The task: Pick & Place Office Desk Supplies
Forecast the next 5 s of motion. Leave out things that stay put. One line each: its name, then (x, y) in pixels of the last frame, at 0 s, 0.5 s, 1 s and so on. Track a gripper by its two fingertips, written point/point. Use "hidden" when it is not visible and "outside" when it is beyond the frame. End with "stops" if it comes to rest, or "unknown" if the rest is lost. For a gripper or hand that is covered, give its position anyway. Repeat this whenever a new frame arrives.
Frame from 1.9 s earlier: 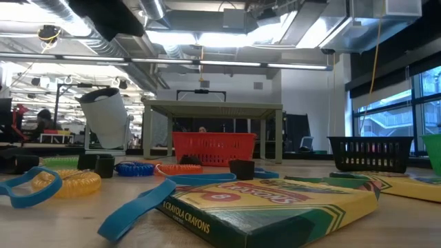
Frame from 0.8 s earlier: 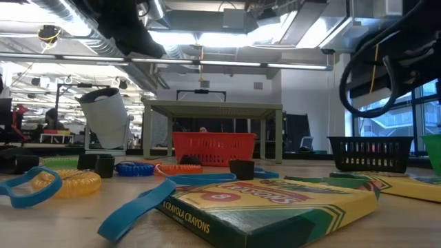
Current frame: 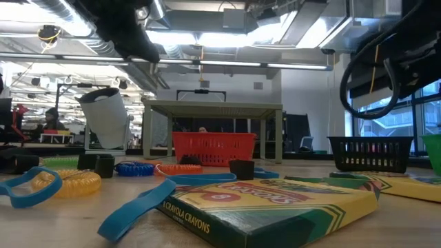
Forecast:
yellow and green Crayola crayon box: (267, 208) (267, 208) (267, 208) (267, 208) (267, 208) (267, 208) (258, 209) (259, 209) (260, 207) (281, 174) (307, 131)
blue rubber band: (134, 211) (134, 211) (134, 211) (134, 211) (134, 211) (134, 211) (114, 214) (113, 214) (111, 214) (162, 200) (175, 196)
robot's left gripper: (157, 61)/(156, 58) (156, 63)/(155, 60) (161, 54)/(160, 50) (161, 34)/(158, 29) (162, 28)/(159, 23) (161, 26)/(158, 21) (161, 25)/(158, 20) (160, 24)/(157, 19) (160, 25)/(157, 19) (160, 25)/(157, 20) (159, 29)/(156, 23)
robot's right gripper: outside outside (364, 42)/(370, 54) (355, 70)/(358, 79) (325, 110)/(331, 122) (310, 158)/(320, 171) (308, 166)/(318, 178) (311, 189)/(321, 198) (313, 193)/(314, 193) (311, 135)/(311, 135) (325, 77)/(325, 77)

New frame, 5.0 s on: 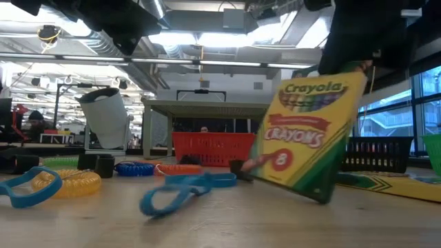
yellow and green Crayola crayon box: (307, 131) (335, 119) (354, 87) (371, 112) (372, 121) (379, 138) hidden hidden hidden hidden hidden
blue rubber band: (175, 196) (199, 203) stops
robot's left gripper: (159, 29)/(156, 23) (158, 29)/(155, 24) (159, 29)/(155, 24) (158, 30)/(155, 24) (158, 30)/(155, 24) (159, 30)/(155, 24) (159, 30)/(155, 25) (159, 30)/(155, 25) (161, 33)/(159, 28) (166, 33)/(165, 28) (148, 52)/(144, 48)
robot's right gripper: (325, 77)/(325, 77) (343, 73)/(343, 73) (360, 53)/(360, 53) (371, 75)/(371, 75) (372, 87)/(372, 87) (384, 116)/(384, 116) (376, 125)/(379, 124) (372, 125)/(378, 125) (339, 74)/(341, 75) (330, 33)/(330, 34) (333, 26)/(333, 27)

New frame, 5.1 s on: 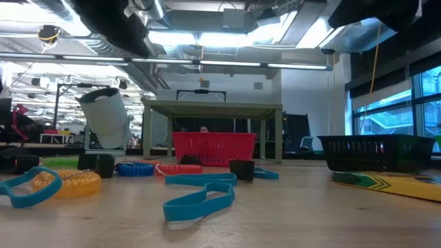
black rolled strap: (105, 167) (105, 167) (105, 167) (105, 167) (102, 168) (136, 107) (171, 46) (189, 25) (192, 26) (193, 25) (194, 23)
robot's left gripper: (146, 57)/(141, 53) (133, 118)/(117, 119) (119, 141)/(89, 147) (107, 168)/(80, 174) (89, 169)/(87, 169) (144, 93)/(143, 93) outside (230, 3)/(230, 3) (232, 0)/(232, 0) outside outside
robot's right gripper: (331, 25)/(331, 26) (330, 25)/(330, 25) (330, 24)/(330, 24) (329, 22)/(329, 22) (331, 29)/(331, 30) (305, 30)/(305, 33) outside/(259, 6) outside/(253, 1) outside outside outside

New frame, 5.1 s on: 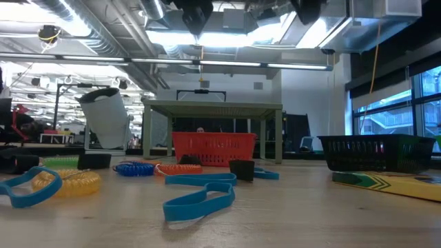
black rolled strap: (194, 22) (176, 17) (150, 10) (125, 15) (123, 25) (125, 26) (127, 30) hidden hidden hidden hidden
blue spiral coil keychain: (134, 169) (134, 169) (134, 169) (134, 169) (134, 169) (134, 169) (134, 169) (134, 169) (134, 169) (134, 169) (142, 151)
robot's left gripper: outside outside outside (154, 2)/outside (155, 11)/(151, 2) (155, 14)/(150, 5) (152, 31)/(146, 22) (146, 80)/(136, 77) (136, 130)/(115, 130) (135, 161)/(106, 165) (131, 174)/(112, 177)
robot's right gripper: outside outside (327, 12)/(327, 13) outside outside outside outside outside (436, 67)/outside (426, 56)/(430, 69) (409, 39)/(412, 55)

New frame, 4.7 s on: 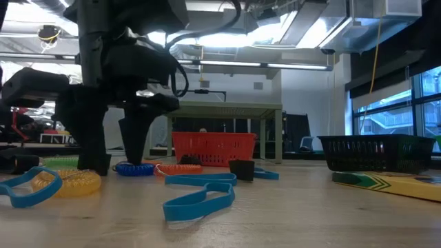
blue spiral coil keychain: (134, 169) (147, 140) (161, 110) (174, 81) (206, 91) (219, 108) (215, 120) (208, 123) hidden hidden hidden
robot's left gripper: (134, 170)/(105, 175) (128, 175)/(122, 176) (114, 163)/(114, 163) (167, 84)/(166, 84) (211, 81)/(211, 81) (214, 117)/(214, 117) (206, 125)/(206, 125) (202, 128)/(202, 128) (201, 131)/(201, 131) (198, 141)/(198, 141) (199, 141)/(198, 141)
robot's right gripper: (419, 50)/(423, 64) (401, 34)/(403, 51) (391, 29)/(393, 47) (391, 27)/(392, 45) (379, 17)/(380, 36) (362, 22)/(364, 39) (362, 20)/(364, 37) (362, 21)/(364, 37) (362, 19)/(364, 36) (361, 13)/(362, 31) (361, 12)/(362, 31)

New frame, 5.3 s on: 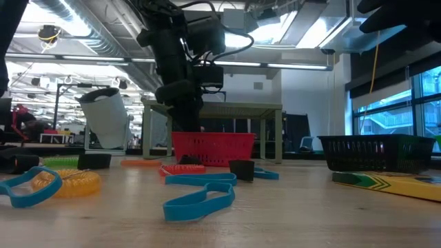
red spiral coil keychain: (183, 170) (183, 170) (183, 170) (183, 170) (181, 170) (182, 167) (190, 135) (210, 58) (227, 91) (228, 114) (229, 128)
robot's left gripper: (199, 140)/(198, 141) (203, 111)/(200, 108) (195, 99)/(179, 94) (185, 146)/(162, 148) (174, 175)/(152, 178) (167, 177)/(167, 177) (160, 165)/(160, 166) (207, 58)/(207, 58) (226, 91)/(226, 91) (228, 125)/(228, 125) (227, 132)/(227, 132)
robot's right gripper: (361, 13)/(362, 31) (361, 12)/(362, 30) (361, 9)/(362, 28) (360, 5)/(361, 25) (360, 2)/(360, 22) (359, 1)/(359, 22) (359, 1)/(359, 22) outside/(359, 20) outside/(359, 19) stops

